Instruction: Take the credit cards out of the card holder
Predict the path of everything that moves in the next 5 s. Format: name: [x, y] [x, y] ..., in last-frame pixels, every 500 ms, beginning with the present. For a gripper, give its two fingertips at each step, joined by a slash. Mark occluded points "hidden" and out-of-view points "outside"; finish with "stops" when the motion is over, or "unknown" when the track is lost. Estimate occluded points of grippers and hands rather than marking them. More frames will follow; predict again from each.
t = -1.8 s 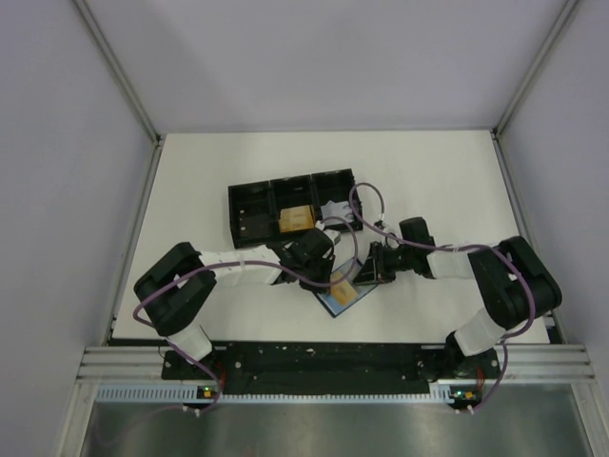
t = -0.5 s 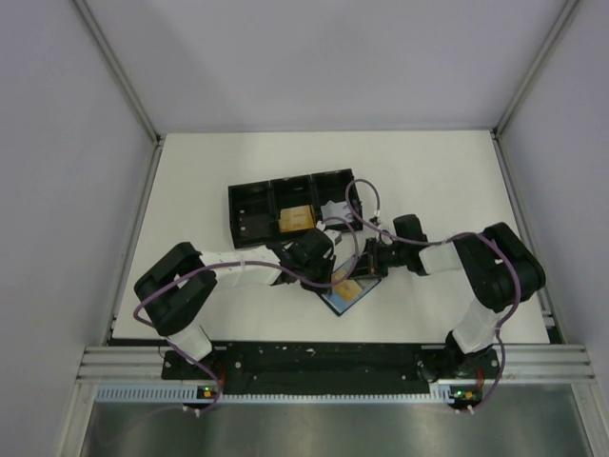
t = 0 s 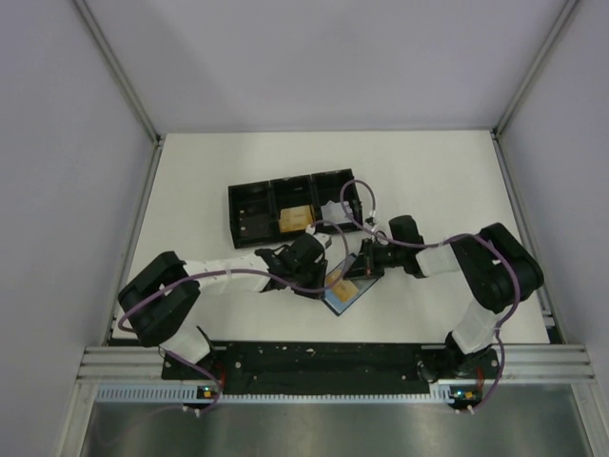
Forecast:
gold credit card: [343, 288] [342, 288] [342, 288] [343, 288] [343, 288] [344, 287] [345, 285] [347, 283] [350, 280] [349, 283] [354, 269]
robot's left gripper: [319, 295]/[324, 296] [328, 279]/[335, 281] [331, 284]/[336, 287] [331, 289]/[336, 291] [332, 289]/[335, 292] [332, 290]/[335, 291] [333, 290]/[336, 292] [335, 291]/[337, 292] [336, 291]/[337, 292] [336, 291]/[337, 292] [330, 295]/[332, 297]
robot's right gripper: [343, 277]/[343, 277] [343, 278]/[343, 278] [343, 278]/[343, 278] [343, 278]/[343, 278] [343, 277]/[343, 277] [343, 276]/[343, 276] [341, 271]/[341, 272] [345, 270]/[345, 270] [349, 266]/[349, 266] [347, 271]/[347, 271] [358, 245]/[358, 245]

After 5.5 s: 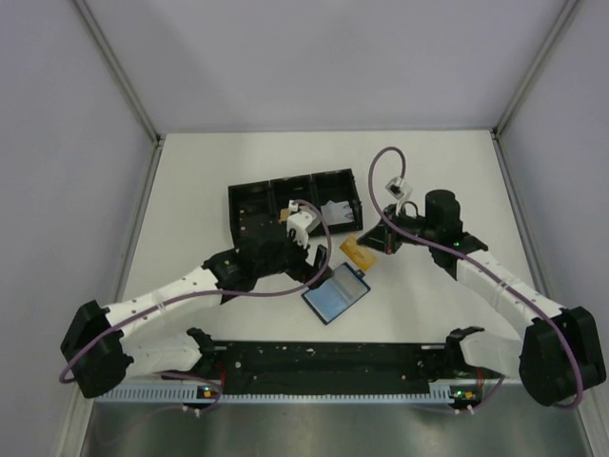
gold credit card: [358, 252] [353, 263] [348, 275] [326, 248] [298, 210] hidden hidden hidden [297, 218] stops
robot's left gripper: [309, 256]/[333, 273] [328, 257]/[338, 279] [336, 274]/[336, 274] [295, 234]/[295, 234] [282, 207]/[282, 207] [298, 205]/[298, 205] [288, 211]/[302, 209] [280, 216]/[300, 215] [304, 299]/[320, 303] [305, 299]/[309, 299] [308, 297]/[309, 297]
robot's right gripper: [357, 241]/[357, 241] [344, 263]/[344, 263] [342, 268]/[342, 268] [348, 247]/[366, 230] [361, 247]/[386, 234] [361, 246]/[386, 233] [359, 252]/[383, 239] [354, 268]/[373, 256] [349, 283]/[365, 276] [351, 285]/[363, 281] [353, 285]/[364, 282]

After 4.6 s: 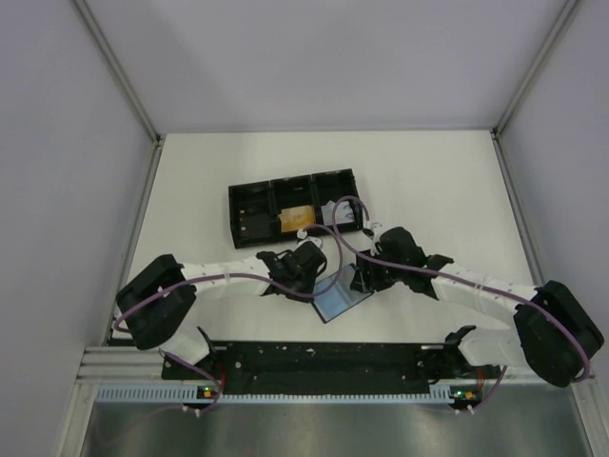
robot's right gripper: [351, 286]/[363, 283] [353, 286]/[364, 283] [353, 288]/[360, 286] [342, 292]/[347, 291] [346, 291]/[357, 287] [354, 297]/[368, 293] [356, 296]/[370, 292] [359, 297]/[369, 294] [356, 297]/[359, 296] [334, 294]/[341, 291] [336, 293]/[344, 290]

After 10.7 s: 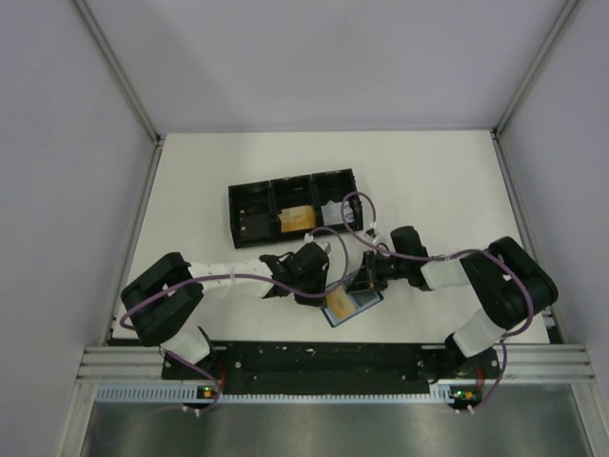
blue card holder: [350, 296] [350, 296] [350, 295] [349, 295] [345, 292] [337, 287] [338, 287] [340, 286] [341, 284] stops
second gold credit card: [340, 302] [340, 301] [341, 300] [341, 299] [335, 296] [325, 287] [326, 286] [327, 285] [327, 284] [332, 283] [337, 284]
robot's left gripper: [325, 305]/[325, 305] [325, 305]/[325, 305] [325, 305]/[325, 305] [324, 305]/[324, 305] [320, 300]/[320, 300] [307, 285]/[309, 285] [315, 285]/[316, 285] [317, 287]/[317, 287] stops
robot's right gripper: [346, 290]/[346, 290] [342, 292]/[344, 293] [344, 290]/[344, 290] [347, 288]/[347, 288] [349, 285]/[349, 285] [335, 279]/[341, 278] [333, 278]/[341, 279] [332, 283]/[336, 284] [332, 281]/[332, 281] [340, 278]/[340, 278] [343, 282]/[343, 282]

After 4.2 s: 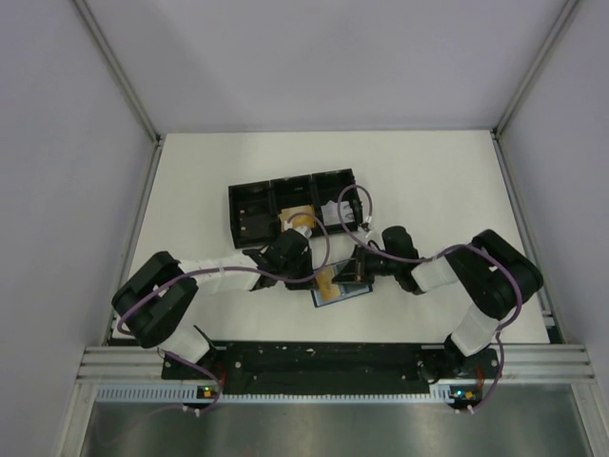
second gold credit card: [326, 284] [336, 283] [338, 285] [338, 284] [338, 284] [338, 284] [338, 284] [341, 283] [345, 282] [351, 280] [359, 278]
robot's left gripper: [317, 287]/[317, 287] [319, 286]/[319, 286] [322, 290]/[324, 290] [330, 289]/[330, 289] [328, 291]/[328, 291] [328, 290]/[328, 290] [327, 290]/[327, 290] [328, 291]/[328, 291] [328, 290]/[328, 290] [328, 291]/[328, 291] [322, 292]/[322, 292]
robot's right gripper: [332, 280]/[332, 280] [343, 280]/[343, 280] [343, 282]/[343, 282] [343, 282]/[343, 282] [341, 278]/[342, 279] [342, 278]/[342, 279] [343, 278]/[343, 278] [350, 277]/[350, 277] [349, 279]/[351, 280] [349, 278]/[349, 278] [365, 274]/[365, 274]

